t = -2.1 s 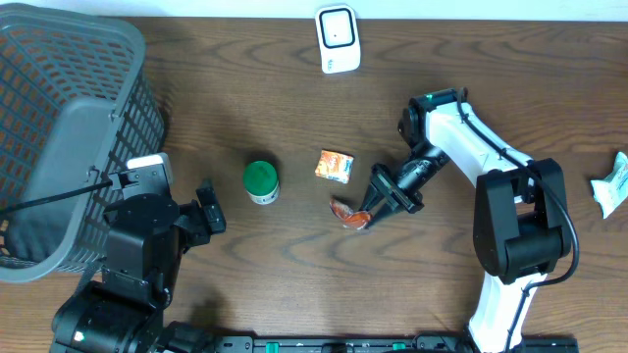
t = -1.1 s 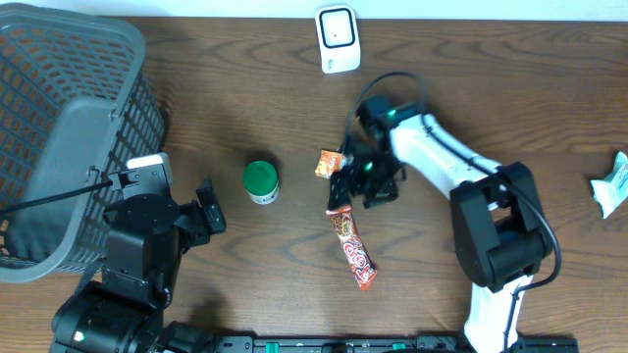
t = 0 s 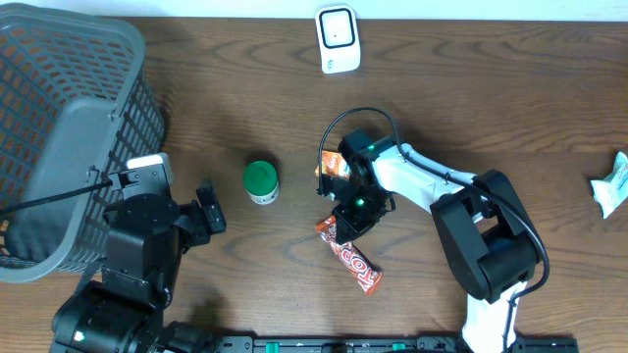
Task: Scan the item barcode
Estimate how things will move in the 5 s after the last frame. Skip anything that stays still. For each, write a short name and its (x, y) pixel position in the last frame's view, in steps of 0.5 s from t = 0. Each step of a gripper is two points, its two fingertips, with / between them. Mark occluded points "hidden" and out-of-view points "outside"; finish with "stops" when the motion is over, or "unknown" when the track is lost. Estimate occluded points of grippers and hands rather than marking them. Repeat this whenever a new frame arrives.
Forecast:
red candy bar: (348, 255) (366, 242) (381, 235) (385, 256) (388, 268) (384, 256) (367, 181) (335, 41) (342, 37) (350, 32) (358, 27)
robot's right gripper: (341, 242)/(341, 242) (375, 216)/(375, 216) (398, 225)/(398, 225) (408, 264)/(408, 264) (408, 264)/(408, 264) (407, 264)/(407, 264) (380, 158)/(380, 158) (347, 26)/(347, 26) (362, 29)/(362, 29) (387, 20)/(387, 20) (374, 24)/(374, 24)

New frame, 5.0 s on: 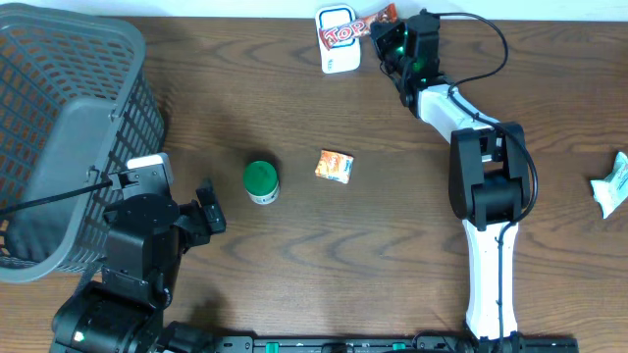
red candy bar: (358, 27) (462, 72) (566, 117) (577, 161) (551, 181) stops
small orange packet: (335, 166) (335, 166) (335, 166) (335, 166) (335, 166) (335, 166) (335, 166) (335, 166) (335, 166) (345, 174) (365, 190)
robot's right gripper: (374, 24)/(374, 24) (423, 29)/(423, 29) (596, 95)/(596, 95) (614, 159)/(615, 161) (596, 142)/(617, 184) (494, 72)/(523, 111) (361, 88)/(406, 101) (327, 142)/(370, 145) (312, 161)/(352, 171) (329, 162)/(350, 168) (354, 186)/(376, 190)

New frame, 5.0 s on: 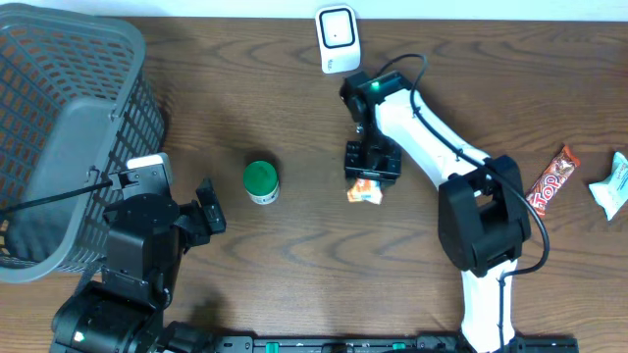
small orange packet: (365, 190) (363, 197) (355, 177) (347, 141) (338, 106) (342, 43) (340, 17) (337, 11) hidden hidden hidden
robot's right gripper: (354, 186)/(376, 190) (350, 197)/(372, 200) (346, 198)/(367, 201) (338, 184)/(358, 187) (330, 106)/(349, 105) (341, 39)/(356, 36) (336, 21)/(352, 18) (331, 11)/(345, 9) (342, 35)/(354, 33) (474, 54)/(490, 56) (584, 106)/(597, 114)

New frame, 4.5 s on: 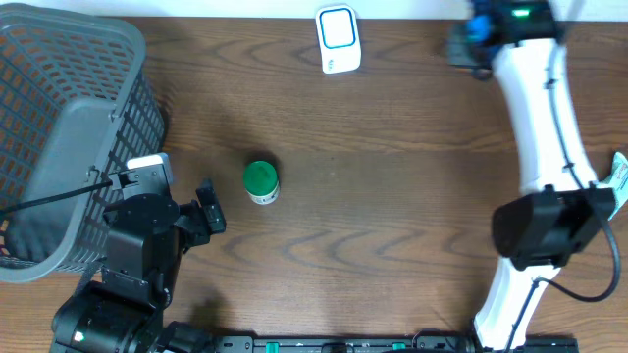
white jar with green lid: (261, 182) (261, 182) (261, 182) (261, 182) (261, 182) (261, 182) (261, 182) (261, 182) (262, 182) (281, 188) (309, 180)
robot's right gripper: (474, 54)/(490, 56) (584, 106)/(597, 114) (579, 115)/(618, 144) (493, 38)/(533, 64) (281, 120)/(331, 115) (237, 171)/(284, 165) (239, 180)/(285, 182) (239, 179)/(281, 187) (248, 187)/(276, 194) (266, 194)/(295, 198) (292, 188)/(322, 189)

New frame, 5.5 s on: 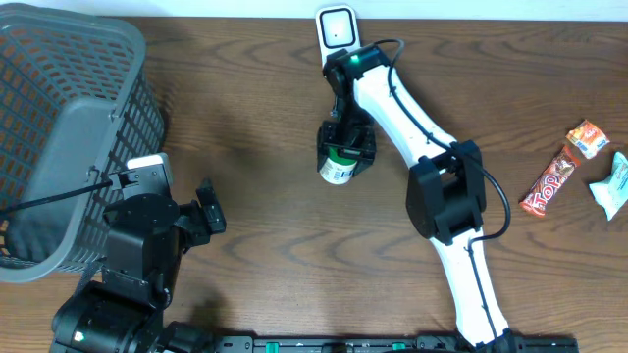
white jar with green lid: (341, 164) (341, 167) (348, 156) (360, 137) hidden hidden hidden hidden hidden hidden hidden
robot's right gripper: (321, 170)/(350, 175) (321, 174)/(350, 180) (328, 166)/(357, 170) (355, 117)/(385, 120) (354, 89)/(384, 89) (340, 43)/(371, 42) (326, 22)/(354, 16) (321, 10)/(350, 3) (324, 5)/outside (326, 12)/(353, 4) (357, 46)/(385, 38)

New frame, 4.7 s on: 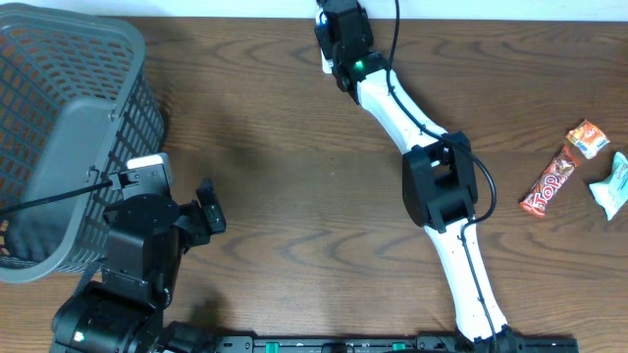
white jar with green lid: hidden hidden (527, 103) (551, 133) stops
robot's right gripper: (329, 26)/(355, 17) (416, 40)/(447, 41) (508, 109)/(536, 121) (540, 128)/(566, 143) (539, 118)/(570, 138) (548, 84)/(590, 117) (562, 82)/(623, 120) (613, 210)/outside (626, 238)/outside (505, 178)/(586, 165) (489, 191)/(560, 183)

